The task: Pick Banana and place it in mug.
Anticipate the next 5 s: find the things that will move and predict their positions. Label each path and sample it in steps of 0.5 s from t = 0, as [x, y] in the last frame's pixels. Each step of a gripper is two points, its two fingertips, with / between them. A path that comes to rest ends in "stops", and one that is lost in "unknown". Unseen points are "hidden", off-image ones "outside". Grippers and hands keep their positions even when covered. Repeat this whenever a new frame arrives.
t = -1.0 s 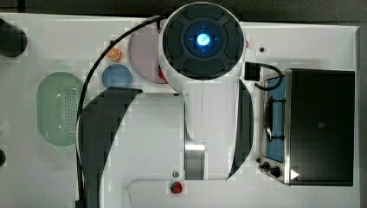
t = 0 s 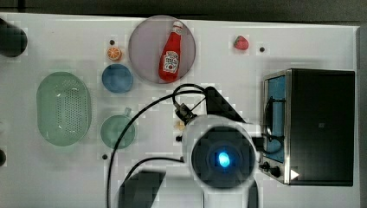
yellow peeled banana: [185, 125] hidden hidden hidden hidden hidden [185, 118] [162, 117] [122, 132] [105, 138] [113, 139]
gripper: [213, 143]/[189, 117] [206, 142]/[186, 127] [202, 134]/[182, 122] [200, 133]/[182, 123] [193, 129]/[184, 124] [197, 132]/[187, 127] [201, 131]/[188, 123] [183, 131]/[169, 123] [119, 150]/[107, 140] [96, 148]/[87, 139] [118, 145]/[105, 128]

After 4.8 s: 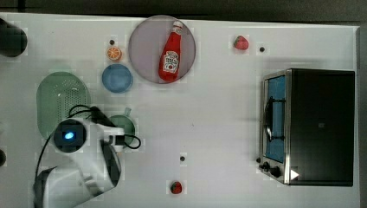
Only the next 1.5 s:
yellow peeled banana: [113, 139] hidden hidden [120, 132]
gripper: [110, 149]/[97, 134] [125, 142]/[111, 122] [129, 130]/[111, 105] [185, 123]/[165, 86]

